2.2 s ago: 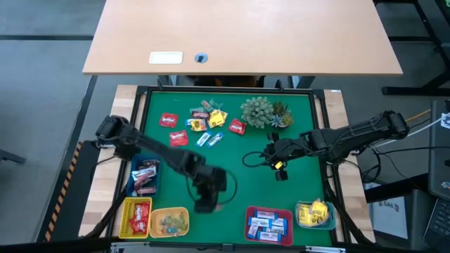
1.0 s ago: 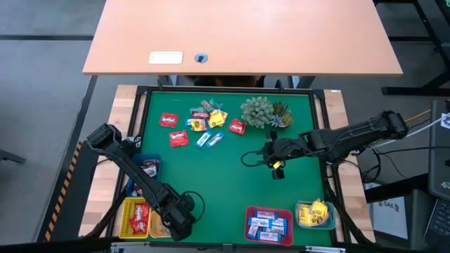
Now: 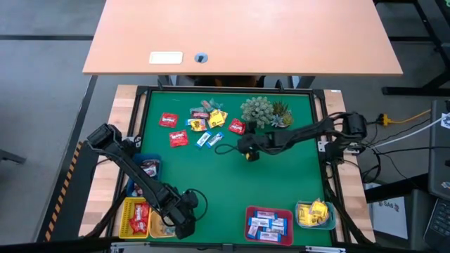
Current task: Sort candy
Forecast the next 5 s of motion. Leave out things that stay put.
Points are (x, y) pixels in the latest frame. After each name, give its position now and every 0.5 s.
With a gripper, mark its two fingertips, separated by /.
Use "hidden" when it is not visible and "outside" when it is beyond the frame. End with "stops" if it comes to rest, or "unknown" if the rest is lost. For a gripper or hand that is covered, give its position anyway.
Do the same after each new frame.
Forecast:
red Skittles packet: (237, 126) (236, 126) (236, 124) (236, 124) (236, 124) (234, 127) (231, 139) (226, 158) (221, 177) hidden hidden
blue and white candy bar: (215, 139) (215, 139) (215, 139) (215, 139) (215, 139) (215, 139) (214, 140) (211, 143) (209, 146) stops
robot's left gripper: (183, 215)/(186, 222) (184, 214)/(186, 222) (185, 214)/(187, 221) (185, 214)/(187, 221) (185, 214)/(188, 222) (186, 215)/(189, 222) (197, 214)/(199, 221) (214, 196)/(216, 204) (218, 184)/(221, 192) stops
robot's right gripper: (242, 140)/(241, 134) (243, 137)/(243, 131) (240, 134)/(240, 129) (240, 131)/(240, 126) (239, 130)/(240, 126) (239, 129)/(239, 129) (233, 142)/(233, 142) (226, 164)/(226, 164) (221, 181)/(221, 181) (221, 185)/(221, 185) (222, 187)/(222, 187)

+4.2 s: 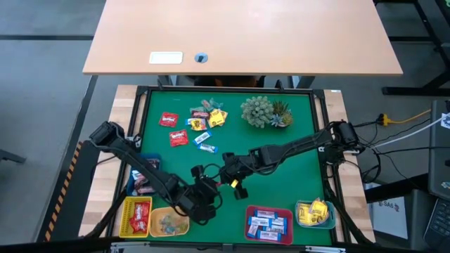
red Skittles packet: (219, 184) hidden hidden hidden (212, 202) hidden hidden (143, 207) hidden (139, 210) (139, 210)
robot's left gripper: (218, 184)/(220, 192) (217, 184)/(218, 192) (217, 187)/(218, 189) (217, 188)/(217, 188) (215, 193)/(215, 193) (190, 213)/(190, 213) (141, 217)/(141, 217) (128, 217)/(128, 217) (144, 207)/(148, 210) (181, 165)/(187, 170) (186, 133)/(193, 137)
robot's right gripper: (221, 184)/(221, 184) (222, 187)/(222, 187) (222, 187)/(222, 187) (222, 187)/(222, 187) (224, 190)/(222, 183) (234, 186)/(232, 179) (238, 186)/(235, 178) (238, 186)/(235, 178) (238, 186)/(235, 178) (235, 186)/(233, 178) (233, 186)/(230, 178)

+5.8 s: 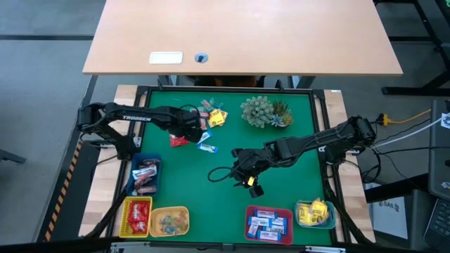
red Skittles packet: (179, 138) (178, 138) (178, 138) (179, 140) (181, 145) (178, 169) (161, 200) (142, 216) stops
robot's left gripper: (183, 133)/(190, 135) (182, 133)/(188, 134) (179, 135)/(184, 137) (181, 138)/(182, 138) (184, 140)/(184, 140) (193, 163)/(193, 163) (170, 203)/(170, 203) (148, 220)/(148, 220) (141, 216)/(142, 217) (156, 204)/(160, 208) (178, 181)/(181, 186)
robot's right gripper: (233, 186)/(230, 178) (233, 186)/(230, 178) (233, 186)/(230, 178) (233, 186)/(230, 178) (234, 186)/(230, 178) (234, 186)/(231, 178) (235, 186)/(232, 178) (235, 186)/(232, 178) (235, 186)/(232, 178) (233, 182)/(231, 175) (225, 172)/(223, 164)

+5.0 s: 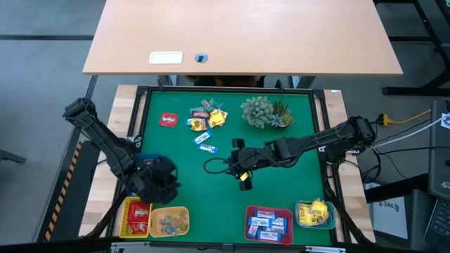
blue and white candy bar: (207, 148) (207, 148) (207, 148) (207, 148) (208, 150) (208, 152) (207, 153) (205, 156) (217, 178) hidden hidden
robot's left gripper: (178, 181)/(181, 186) (182, 175)/(184, 180) (182, 175)/(185, 181) (182, 175)/(185, 181) (182, 175)/(185, 181) (182, 175)/(185, 181) (182, 176)/(185, 181) (181, 179)/(183, 184) (181, 180)/(183, 186) (183, 182)/(185, 188) (187, 186)/(189, 192)
robot's right gripper: (225, 172)/(223, 164) (211, 158)/(212, 143) (207, 154)/(209, 141) (209, 157)/(211, 145) (210, 157)/(211, 148) (210, 157)/(210, 151) (210, 159)/(210, 153) (207, 161)/(207, 155) (220, 180)/(219, 173) (251, 216)/(250, 209) (273, 240)/(271, 232)

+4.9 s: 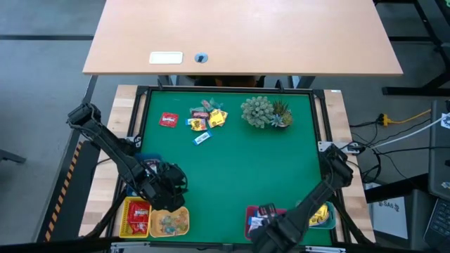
robot's left gripper: (186, 185)/(188, 191) (187, 186)/(189, 192) (187, 186)/(189, 192) (195, 173)/(197, 180) (203, 151)/(206, 157) (203, 136)/(207, 143) (200, 136)/(204, 143) (199, 137)/(203, 143) (200, 140)/(203, 143) (204, 142)/(206, 145) (215, 155)/(217, 158)
robot's right gripper: (271, 238)/(268, 230) (277, 243)/(274, 229) (278, 244)/(273, 227) (278, 244)/(273, 227) (283, 240)/(277, 224) (284, 228)/(278, 212) (286, 223)/(280, 208) (285, 225)/(279, 209) (284, 225)/(279, 210) (284, 225)/(279, 210) (281, 230)/(275, 214)

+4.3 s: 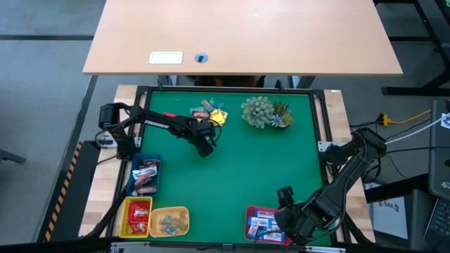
blue and white candy bar: hidden hidden hidden (239, 192) (239, 200) (239, 203) (239, 204) (241, 209) (247, 217) (256, 223) (265, 230)
robot's left gripper: (201, 141)/(203, 144) (210, 147)/(212, 150) (226, 173)/(226, 176) (236, 193)/(236, 196) (237, 202)/(235, 206) (236, 204)/(235, 207) (237, 203)/(235, 207) (237, 203)/(235, 207) (237, 201)/(235, 209) (239, 199)/(236, 207) (242, 192)/(240, 200)
robot's right gripper: (284, 225)/(279, 210) (284, 226)/(278, 210) (270, 224)/(265, 208) (252, 215)/(248, 201) (244, 207)/(239, 192) (242, 209)/(237, 195) (239, 206)/(237, 201) (239, 205)/(238, 202) (253, 221)/(251, 218) (270, 230)/(269, 228) (272, 233)/(266, 224)

